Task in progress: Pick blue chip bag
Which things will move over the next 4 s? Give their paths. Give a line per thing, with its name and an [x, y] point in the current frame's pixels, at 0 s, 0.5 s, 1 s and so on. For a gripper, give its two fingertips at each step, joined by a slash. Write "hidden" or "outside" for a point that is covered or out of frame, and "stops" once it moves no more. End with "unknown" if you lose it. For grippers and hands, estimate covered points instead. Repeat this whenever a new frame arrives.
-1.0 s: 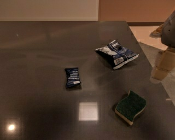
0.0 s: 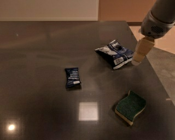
blue chip bag: [116, 54] [116, 54] [116, 54] [117, 54] [117, 53] [117, 52] [117, 49] [118, 43] [117, 35]
robot gripper: [135, 64]/[140, 31] [126, 58]/[134, 33] [122, 59]/[130, 37] [120, 60]/[127, 42] [119, 60]/[125, 45] [118, 60]/[123, 50] [119, 55]/[121, 50] [119, 48]/[121, 45] [119, 40]/[121, 38]

